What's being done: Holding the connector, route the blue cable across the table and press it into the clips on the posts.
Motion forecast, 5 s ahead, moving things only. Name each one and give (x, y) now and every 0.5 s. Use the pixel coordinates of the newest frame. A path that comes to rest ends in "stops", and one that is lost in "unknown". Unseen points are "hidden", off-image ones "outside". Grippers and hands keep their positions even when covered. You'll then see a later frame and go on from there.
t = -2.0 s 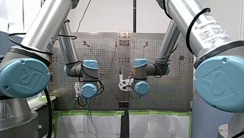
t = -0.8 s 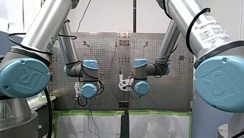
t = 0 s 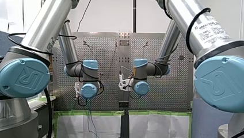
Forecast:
blue cable with connector: (90, 111) (91, 111) (90, 111) (89, 111) (89, 111) (88, 110) (87, 108) (86, 107) (82, 103) (79, 100) (78, 96)
robot's left gripper: (99, 83) (99, 83) (99, 83) (98, 85) (97, 86) (97, 86) (96, 85) (93, 76) (85, 65) (82, 59) (81, 50)
robot's right gripper: (130, 82) (130, 82) (130, 82) (130, 82) (130, 82) (130, 94) (130, 96) (123, 81) (117, 64) (111, 63) (108, 57)

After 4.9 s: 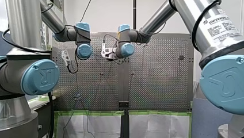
blue cable with connector: (78, 97) (78, 95) (77, 93) (76, 92) (76, 92) (76, 91) (76, 91) (77, 91) stops
robot's left gripper: (82, 52) (82, 48) (83, 41) (82, 41) (79, 41) (80, 42) (78, 45) (79, 46) (77, 47) (80, 48) (81, 42)
robot's right gripper: (108, 58) (107, 52) (105, 53) (103, 47) (102, 47) (102, 41) (102, 36) (103, 43) (104, 43) (106, 43) (106, 43)

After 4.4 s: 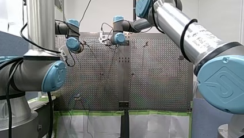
robot's left gripper: (79, 48) (80, 44) (87, 40) (92, 41) (93, 42) (94, 43) (92, 44) (89, 48) (89, 55) (91, 65) (92, 70)
robot's right gripper: (106, 43) (106, 43) (106, 44) (106, 44) (106, 44) (106, 44) (106, 44) (105, 46) (105, 54) (107, 62) (109, 68)

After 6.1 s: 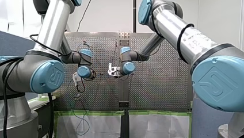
blue cable with connector: (76, 91) (79, 89) (82, 87) (84, 86) (86, 85) (87, 84) stops
robot's left gripper: (93, 75) (94, 75) (93, 71) (92, 74) (92, 76) (96, 71) (103, 70) (107, 70) (110, 74) (111, 72) (111, 75)
robot's right gripper: (115, 76) (117, 75) (119, 74) (120, 74) (123, 73) stops

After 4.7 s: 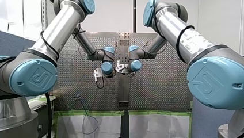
blue cable with connector: (87, 84) (87, 83) (87, 83) (87, 82) (87, 81) (92, 78) (95, 75) (96, 72) stops
robot's left gripper: (112, 74) (111, 75) (109, 75) (108, 73) (108, 66) (108, 57) (109, 47) (110, 37) (109, 43) (110, 46) (110, 47)
robot's right gripper: (122, 73) (123, 73) (123, 73) (123, 66) (124, 62) (126, 57) (130, 46) (129, 32) (129, 39) (129, 42) (131, 43)

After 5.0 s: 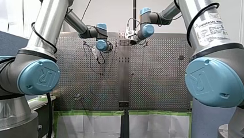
robot's left gripper: (110, 47) (108, 45) (107, 48) (108, 47) (111, 43) (120, 35) (123, 38) (126, 42) (127, 39) (127, 44) (125, 44)
robot's right gripper: (131, 43) (134, 42) (134, 42) (135, 41) stops

